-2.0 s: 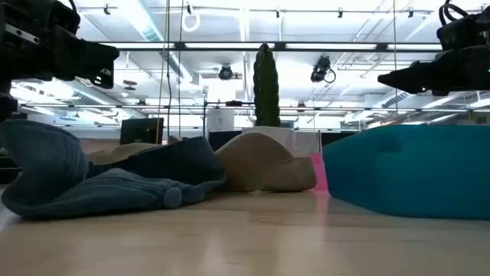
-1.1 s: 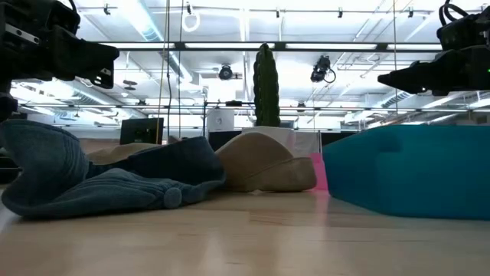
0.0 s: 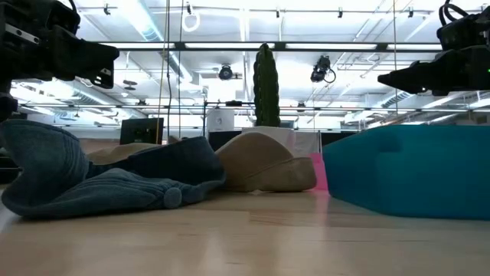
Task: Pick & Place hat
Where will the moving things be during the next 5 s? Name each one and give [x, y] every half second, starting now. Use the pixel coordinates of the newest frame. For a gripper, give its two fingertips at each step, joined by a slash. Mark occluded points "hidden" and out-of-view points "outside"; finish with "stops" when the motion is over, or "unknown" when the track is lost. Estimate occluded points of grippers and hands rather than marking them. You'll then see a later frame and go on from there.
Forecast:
robot's left gripper: [119, 54]/[117, 53] [119, 54]/[117, 53] [119, 54]/[117, 53] [119, 54]/[117, 53] [119, 49]/[117, 47] [121, 6]/[119, 4] [129, 17]/[128, 15] [131, 39]/[131, 38] stops
robot's right gripper: [390, 76]/[378, 79] [390, 76]/[378, 79] [390, 76]/[378, 79] [390, 76]/[378, 79] [391, 60]/[378, 80] [395, 18]/[381, 53] outside/[395, 32] outside/[399, 33] outside/[396, 24] outside/[405, 8] outside/[405, 11]

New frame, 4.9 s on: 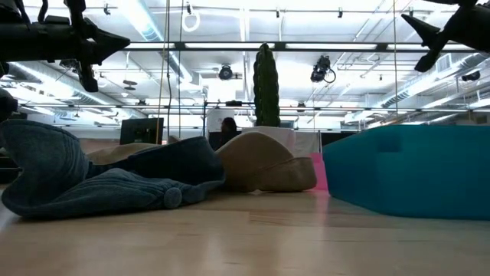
robot's left gripper: [130, 43]/[130, 41] [130, 43]/[130, 41] [125, 21]/[125, 21] outside outside outside [157, 22]/[173, 15] [162, 79]/[179, 75] [167, 110]/[183, 108] [165, 128]/[182, 128] [164, 153]/[181, 155]
robot's right gripper: outside/[402, 15] outside/[413, 2] outside outside outside outside outside outside/[324, 20] [312, 16]/[315, 35] [308, 22]/[311, 41] [307, 19]/[311, 38]

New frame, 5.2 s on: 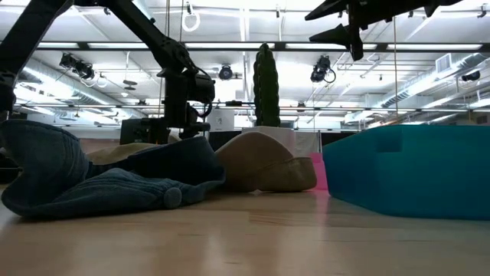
dark navy cap: hidden hidden hidden hidden [175, 75] [191, 32] [211, 3] [224, 2] [243, 9] [251, 7] [253, 6]
robot's left gripper: [166, 155]/[182, 157] [175, 156]/[177, 156] [179, 149]/[179, 149] [184, 102]/[184, 102] [178, 47]/[178, 47] outside outside outside outside outside outside
robot's right gripper: [307, 19]/[311, 38] [307, 19]/[311, 38] [307, 19]/[311, 38] [307, 19]/[311, 38] [307, 19]/[311, 38] outside/[322, 16] outside/[361, 4] outside outside outside outside/[303, 6]

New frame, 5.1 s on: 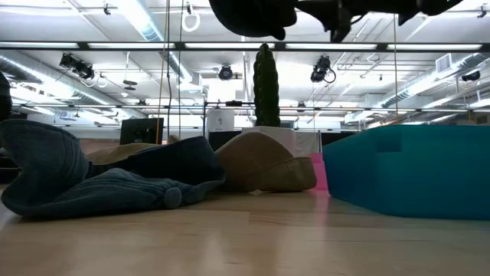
dark navy cap: [253, 6] [250, 7] [247, 9] [247, 10] [299, 22] [338, 46] [347, 73] [359, 103] [366, 120] [368, 126] [375, 134]
robot's right gripper: outside/[297, 3] outside/[283, 5] outside outside outside outside [343, 16]/[343, 16] [341, 58]/[341, 58] [351, 78]/[351, 78] [352, 80]/[352, 80] [352, 92]/[352, 92]

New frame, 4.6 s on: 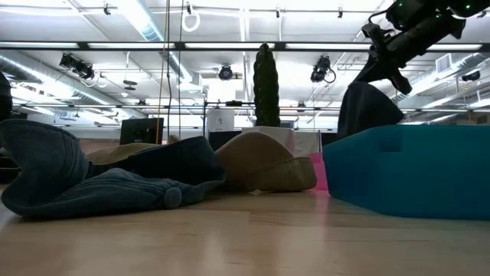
dark navy cap: [368, 126] [376, 136] [384, 144] [389, 152] [388, 156] hidden hidden hidden hidden hidden hidden
robot's left gripper: outside outside outside outside outside outside outside outside [225, 13]/[237, 8] [146, 76]/[157, 71] [76, 129]/[92, 129]
robot's right gripper: [353, 82]/[353, 82] [351, 92]/[351, 92] [366, 106]/[366, 106] [377, 114]/[377, 114] [372, 112]/[372, 112] [382, 137]/[382, 137] [384, 128]/[384, 128] [392, 131]/[403, 136] [386, 92]/[403, 104] [386, 89]/[400, 103] [379, 92]/[388, 113]

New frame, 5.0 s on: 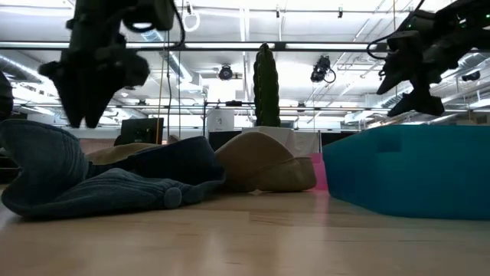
blue denim cap: [109, 173] [109, 172] [108, 172] [151, 153] [204, 128] [248, 34] [264, 2] [275, 0] [283, 0] [291, 0] [299, 0]
robot's left gripper: [76, 129]/[92, 129] [34, 166]/[58, 165] [20, 197]/[44, 189] [58, 178]/[59, 177] [134, 108]/[134, 108] outside outside outside outside outside outside
robot's right gripper: [379, 92]/[388, 113] [388, 81]/[393, 107] [367, 49]/[371, 80] [344, 35]/[349, 64] [340, 17]/[343, 46] outside/[342, 30] outside/[348, 12] outside outside outside outside

